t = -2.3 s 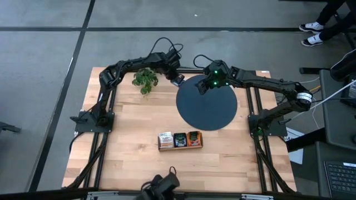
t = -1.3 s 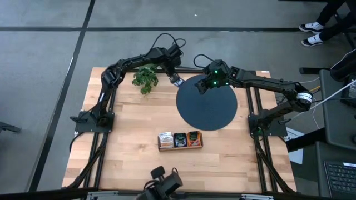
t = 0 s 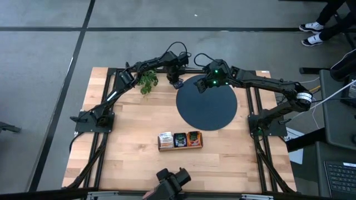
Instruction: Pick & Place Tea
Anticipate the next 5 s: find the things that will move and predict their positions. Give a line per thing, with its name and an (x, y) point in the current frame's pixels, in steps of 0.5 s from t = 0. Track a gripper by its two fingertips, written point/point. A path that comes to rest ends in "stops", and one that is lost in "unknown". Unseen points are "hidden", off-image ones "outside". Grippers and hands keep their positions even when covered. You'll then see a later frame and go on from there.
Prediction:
dark blue tea packet: (177, 83) (175, 87) (173, 91) (174, 91) (174, 92) (175, 93) (175, 95) (176, 97) (177, 101) stops
robot's left gripper: (174, 85)/(174, 85) (165, 91)/(165, 91) (169, 96)/(169, 96) (167, 100)/(167, 100) (170, 88)/(170, 88) (170, 92)/(170, 92) (170, 94)/(170, 94) (172, 99)/(172, 100) (173, 103)/(173, 103) stops
robot's right gripper: (194, 83)/(197, 81) (193, 83)/(197, 81) (194, 91)/(197, 89) (191, 93)/(195, 92) (186, 93)/(190, 91) (182, 89)/(185, 88) (181, 92)/(185, 92) (181, 93)/(184, 93) (183, 103)/(187, 102) (181, 102)/(184, 101) (182, 101)/(182, 101)

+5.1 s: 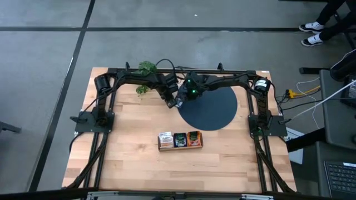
dark blue tea packet: (178, 102) (177, 101) (175, 100) (173, 96) (171, 94) (171, 96) (170, 108) (169, 119) (172, 126) (175, 134) (177, 137)
robot's left gripper: (172, 102)/(173, 103) (168, 95)/(169, 96) (170, 90)/(171, 91) (167, 91)/(169, 93) (169, 94)/(170, 96) (170, 96)/(170, 96) (170, 109)/(170, 109) (167, 121)/(167, 121) (175, 138)/(175, 138) (179, 140)/(179, 141) (179, 140)/(179, 140)
robot's right gripper: (182, 101)/(182, 101) (182, 103)/(182, 103) (181, 99)/(181, 99) (178, 94)/(178, 94) (175, 92)/(175, 92) (175, 93)/(175, 93) (185, 99)/(186, 98) (194, 104)/(197, 103) (199, 110)/(201, 108) (206, 112)/(209, 110) (206, 112)/(209, 110)

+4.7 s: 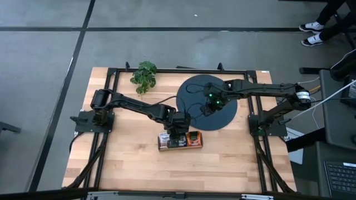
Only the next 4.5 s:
robot's left gripper: (179, 139)/(179, 139) (178, 140)/(178, 140) (179, 141)/(178, 143) (184, 132)/(184, 136) (183, 109)/(184, 113) (170, 103)/(172, 106) (160, 95)/(162, 97) (161, 102)/(162, 103) (159, 105)/(161, 106) (152, 117)/(151, 119)
robot's right gripper: (206, 112)/(209, 110) (206, 112)/(209, 110) (206, 112)/(209, 110) (207, 116)/(208, 113) (218, 119)/(218, 115) (233, 119)/(232, 115) (232, 122)/(230, 118) (226, 121)/(226, 120) (223, 119)/(223, 117) (223, 119)/(223, 117)

